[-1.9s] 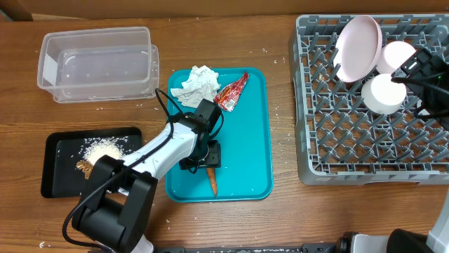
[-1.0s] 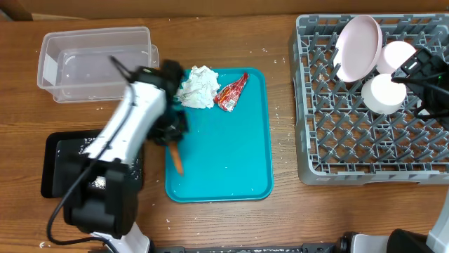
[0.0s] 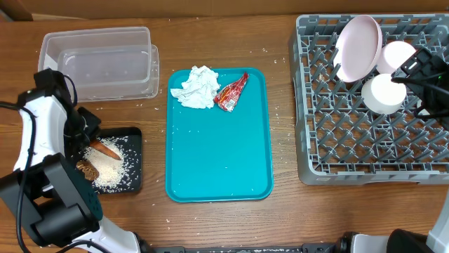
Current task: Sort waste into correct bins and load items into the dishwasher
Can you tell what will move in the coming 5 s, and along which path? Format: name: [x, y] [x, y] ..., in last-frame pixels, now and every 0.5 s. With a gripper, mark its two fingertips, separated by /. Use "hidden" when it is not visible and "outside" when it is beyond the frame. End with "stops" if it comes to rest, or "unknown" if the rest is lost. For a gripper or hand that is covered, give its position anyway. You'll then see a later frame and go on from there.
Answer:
red snack wrapper: [232, 93] [232, 93] [232, 93] [232, 93] [232, 93] [232, 93] [232, 93] [232, 93] [232, 93] [235, 95] [231, 71]
robot's left gripper: [89, 145]/[95, 139] [89, 155]/[100, 142] [86, 141]/[95, 130] [46, 151]/[65, 115] [56, 151]/[71, 116] [162, 93]/[190, 86] [214, 75]/[247, 84] [215, 83]/[245, 93] [216, 94]/[240, 102] [221, 97]/[232, 101] [225, 91]/[225, 91]

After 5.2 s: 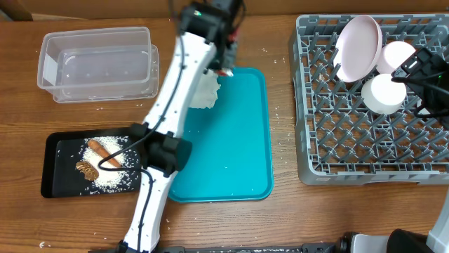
red snack wrapper: [227, 54] [145, 46] [118, 67] [112, 71] stops
crumpled white napkin: [196, 88] [196, 88] [196, 88] [196, 88] [197, 89] [197, 91] [175, 77] [147, 58] [119, 40] [103, 53] [100, 65]
robot's left gripper: [216, 64]/[216, 64] [118, 53]/[122, 51] [120, 61]/[148, 45] [192, 82]/[220, 82] [190, 83]/[212, 85] [196, 92]/[204, 93] [197, 86]/[197, 86] [197, 82]/[197, 82] [126, 36]/[126, 36] [84, 51]/[113, 31] [99, 70]/[128, 49]

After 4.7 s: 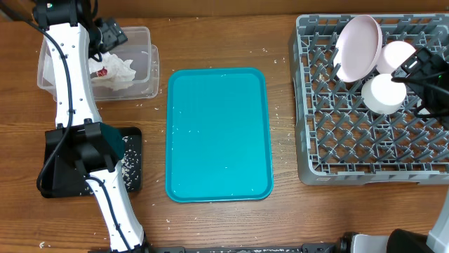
robot's left gripper: [89, 63]/[119, 43] [89, 73]/[118, 49] [48, 84]/[76, 55] [39, 88]/[66, 58] stops
robot's right gripper: [402, 75]/[438, 107] [402, 75]/[438, 107] [402, 75]/[438, 107] [391, 71]/[425, 104] [331, 115]/[373, 132] [324, 129]/[367, 142] [313, 124]/[353, 135] [300, 119]/[333, 117] [303, 141]/[335, 130] [311, 145]/[345, 135] [318, 144]/[352, 140]

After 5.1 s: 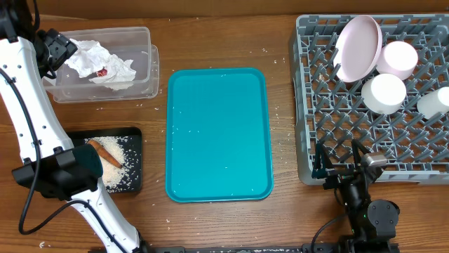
robot's left gripper: [39, 88]/[67, 58] [39, 88]/[67, 58] [39, 88]/[67, 58] [39, 88]/[67, 58] [26, 84]/[55, 50] [25, 78]/[58, 42] [79, 64]/[123, 50] [101, 91]/[141, 83] [125, 119]/[162, 122] [122, 136]/[163, 144] [128, 139]/[167, 147]

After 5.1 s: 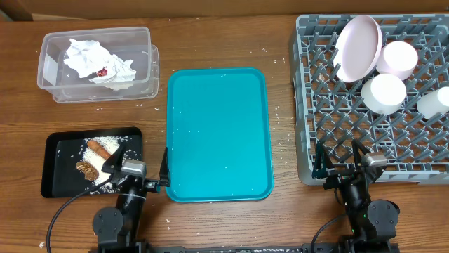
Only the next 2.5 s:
robot's left gripper: [126, 141]/[165, 148] [112, 150]/[150, 147] stops

